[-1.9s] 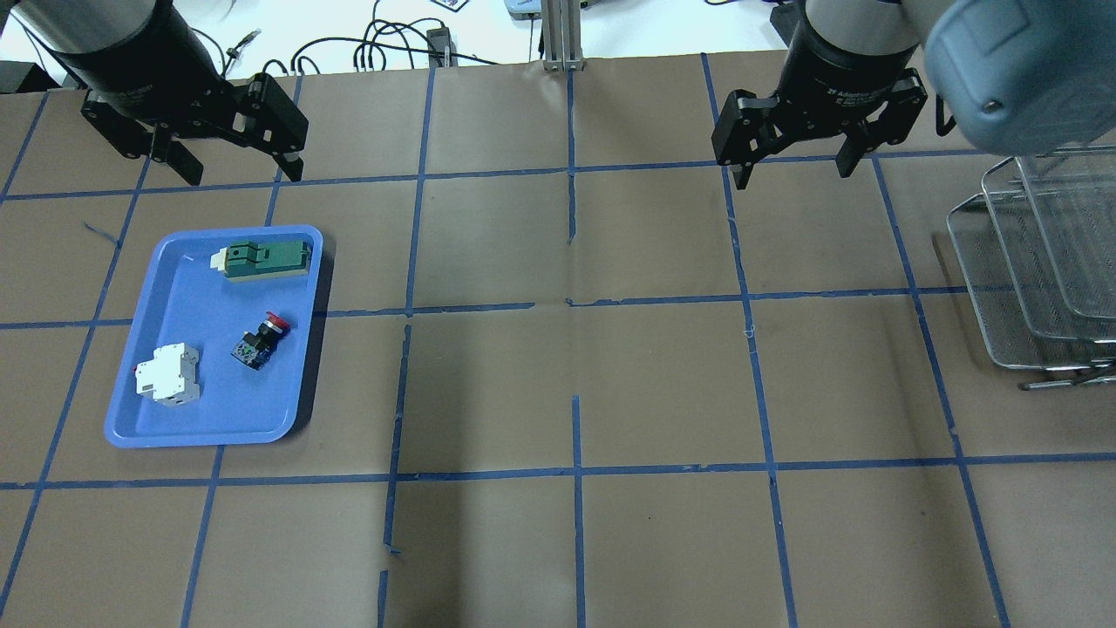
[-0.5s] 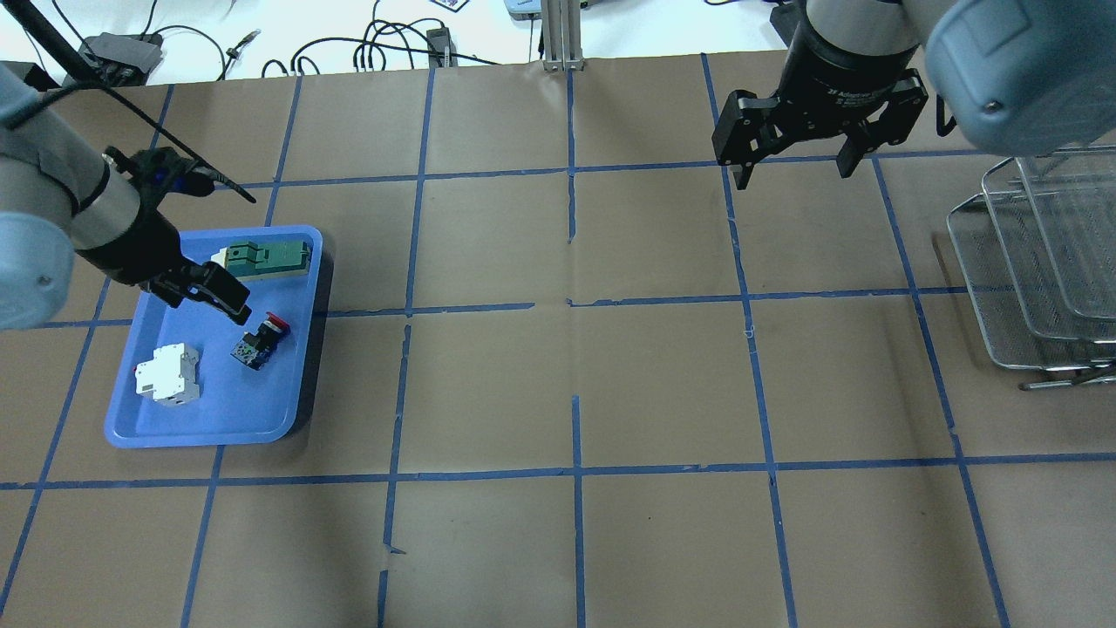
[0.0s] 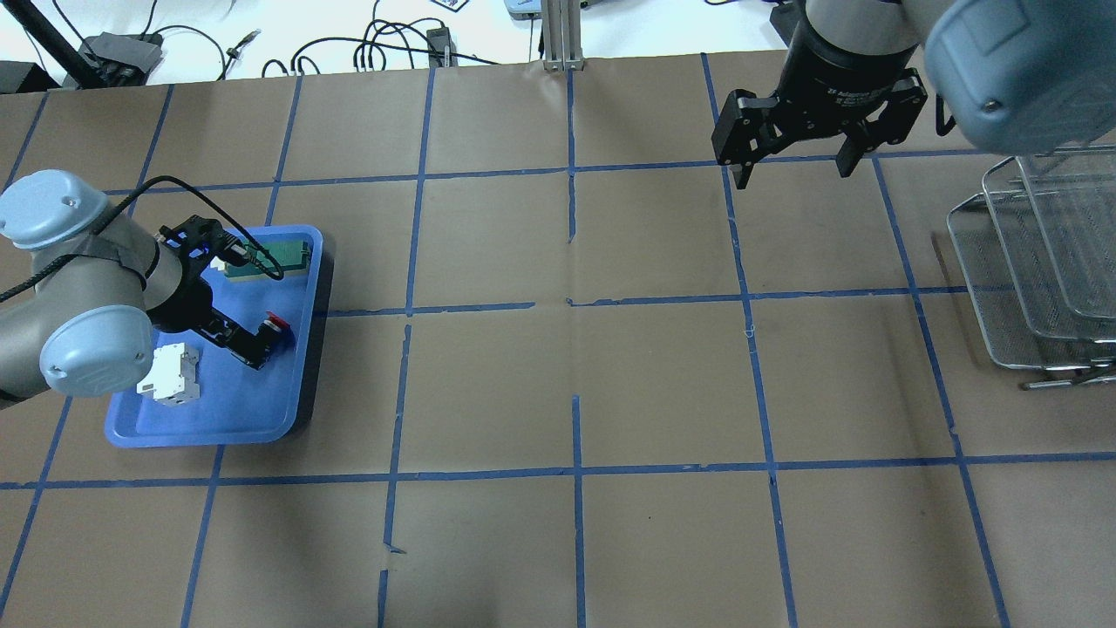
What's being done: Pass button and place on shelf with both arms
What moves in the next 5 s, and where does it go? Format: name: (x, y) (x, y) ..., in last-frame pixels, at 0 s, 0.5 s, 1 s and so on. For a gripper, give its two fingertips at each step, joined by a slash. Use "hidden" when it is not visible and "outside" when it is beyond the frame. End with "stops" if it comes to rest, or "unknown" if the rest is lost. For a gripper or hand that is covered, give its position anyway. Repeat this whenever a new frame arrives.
red-capped black push button: (260, 340) (260, 340) (262, 338) (293, 307) (323, 276) (364, 243) (529, 217) (583, 212) (592, 209) stops
robot's left gripper: (212, 331)/(258, 359) (216, 346)/(259, 371) (226, 349)/(265, 373) (242, 356)/(260, 367) (253, 322)/(271, 330) (355, 277)/(371, 275) (536, 258)/(546, 242) (613, 247)/(612, 225) stops
robot's right gripper: (743, 181)/(838, 171) (743, 181)/(838, 171) (743, 181)/(838, 170) (742, 181)/(837, 170) (742, 181)/(838, 170) (743, 181)/(838, 170) (742, 181)/(838, 171) (742, 181)/(838, 171) (743, 181)/(838, 171) (751, 173)/(846, 168) (739, 121)/(811, 162)

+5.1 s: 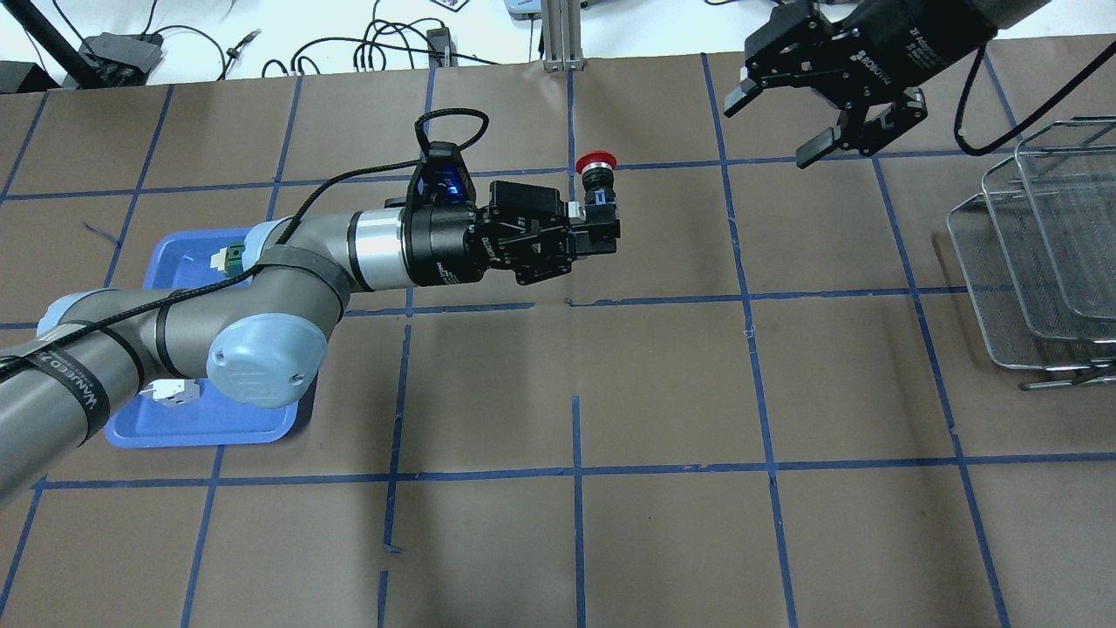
red-capped black push button: (598, 204) (598, 203) (598, 203) (598, 202) (598, 202) (598, 202) (686, 192) (799, 179) (907, 166) hidden hidden
robot's left gripper: (618, 241)/(616, 218) (620, 240)/(618, 218) (620, 240)/(619, 218) (620, 240)/(619, 217) (620, 240)/(619, 217) (620, 240)/(619, 217) (617, 248)/(614, 210) (596, 248)/(589, 187) (493, 230)/(506, 178) (378, 224)/(428, 198) (233, 232)/(313, 227)
robot's right gripper: (724, 113)/(793, 160) (586, 105)/(647, 147) (568, 114)/(628, 150) (565, 143)/(627, 183) (564, 145)/(624, 182) (574, 161)/(603, 179) (577, 159)/(605, 176) (629, 130)/(657, 148) (882, 132)/(921, 130) outside outside

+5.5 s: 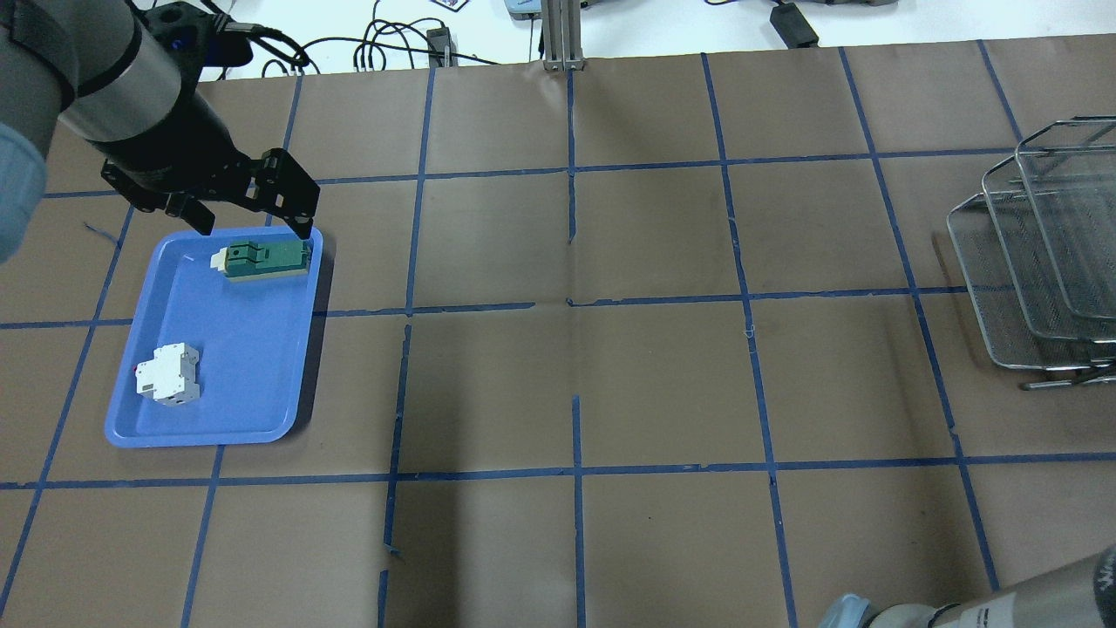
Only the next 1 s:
robot's left gripper: (215, 228)/(304, 231) (229, 189)/(318, 194) (210, 203)/(298, 202)
robot's right gripper: outside outside (1103, 172)/outside

